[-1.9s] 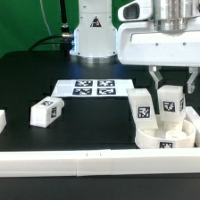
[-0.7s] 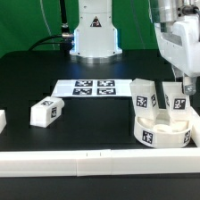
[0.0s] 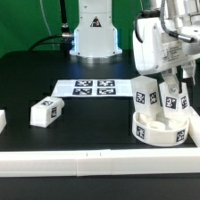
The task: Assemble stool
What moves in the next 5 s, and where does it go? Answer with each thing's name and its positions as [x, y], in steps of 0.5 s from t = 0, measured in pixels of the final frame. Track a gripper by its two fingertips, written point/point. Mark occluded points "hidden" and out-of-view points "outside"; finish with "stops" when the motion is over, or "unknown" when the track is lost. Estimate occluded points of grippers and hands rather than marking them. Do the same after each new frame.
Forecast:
gripper: [187, 88]/[178, 92] [191, 87]/[175, 93] [190, 78]/[175, 84] [192, 76]/[197, 80] [192, 75]/outside [177, 69]/outside [168, 68]/outside [167, 73]/[198, 65] [168, 85]/[195, 76] [167, 95]/[193, 86] [172, 92]/[187, 88]

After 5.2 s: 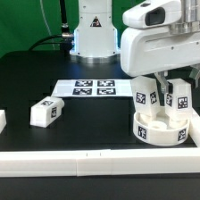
round white stool seat: [162, 127] [162, 126] [161, 126] [158, 125] [159, 121] stops
white stool leg: [146, 98] [146, 98] [145, 98] [144, 97] [150, 93] stops
white stool leg: [179, 101] [179, 101] [181, 101] stops
gripper: [171, 92]/[188, 88] [172, 90]/[191, 90] [174, 89]/[191, 91] [176, 88]/[185, 91] [183, 87]/[182, 92] [178, 76]/[181, 84] [164, 67]/[173, 69] [131, 70]/[144, 70] [126, 72]/[151, 71] [113, 73]/[149, 70] [49, 82]/[85, 79]

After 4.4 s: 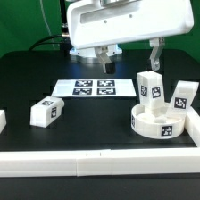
white stool leg: [47, 112] [47, 112] [47, 112] [47, 112] [47, 112] [47, 112] [47, 112] [47, 112] [47, 112] [44, 108] [68, 84]
gripper: [114, 72]/[149, 70] [57, 81]/[93, 78] [49, 83]/[84, 81] [32, 93]/[64, 93] [32, 93]/[60, 94] [34, 92]/[61, 92] [27, 98]/[55, 101] [25, 107]/[53, 111] [26, 113]/[53, 117] [34, 110]/[48, 112] [60, 85]/[76, 89]

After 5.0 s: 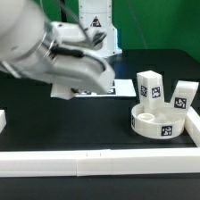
white stool leg: [68, 84] [87, 84] [105, 85] [124, 85] [141, 88] [142, 88] [142, 90] [143, 94] [144, 98] [144, 100] [143, 102]
gripper: [60, 85]/[76, 89] [60, 93]/[77, 97] [97, 77]/[117, 78] [113, 80]/[134, 80] [129, 84]/[151, 83] [132, 82]/[153, 81] [135, 83]/[155, 83] [140, 86]/[160, 86] [136, 91]/[156, 91] [136, 96]/[155, 96] [124, 88]/[163, 89]

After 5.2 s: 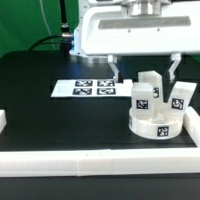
white stool leg: [151, 92] [151, 92] [151, 92] [151, 92] [150, 92] [150, 92] [143, 92] [138, 93] [138, 96] [141, 102] [141, 102]
white stool leg: [180, 101] [180, 101] [180, 101] [180, 101] [179, 101] [181, 101] [181, 97] [176, 93] [168, 91] [159, 90] [159, 90]
white stool leg: [142, 103] [142, 103] [142, 103] [142, 103] [143, 103] [145, 103] [152, 102] [158, 102] [164, 102] [171, 102] [171, 102]
gripper: [125, 81]/[165, 81] [126, 80]/[166, 79] [122, 82]/[161, 82] [125, 85]/[162, 85] [134, 89]/[153, 89] [136, 88]/[155, 91] [148, 86]/[161, 92] [157, 86]/[165, 93] [170, 86]/[167, 93] [178, 86]/[171, 92] [183, 72]/[173, 81]

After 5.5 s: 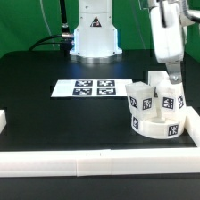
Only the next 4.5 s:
round white stool seat: [158, 121] [158, 121] [158, 121] [158, 121] [158, 121] [157, 121] [154, 121] [153, 120] [153, 120] [152, 119]
white stool leg: [141, 102] [141, 102] [141, 102] [141, 102] [141, 102] [140, 101] [136, 101] [136, 101] stops
white stool leg: [159, 90] [159, 90] [159, 90] [159, 90] [159, 90] [159, 90] [157, 90] [156, 90] [155, 89] [154, 89]
gripper: [178, 72]/[178, 81] [169, 71]/[194, 76] [163, 71]/outside [158, 75]/[197, 70] [160, 90]/[189, 82] [160, 93]/[181, 87] [162, 91]/[179, 88] [162, 90]/[181, 90] [164, 89]/[182, 91] [167, 87]/[177, 93]

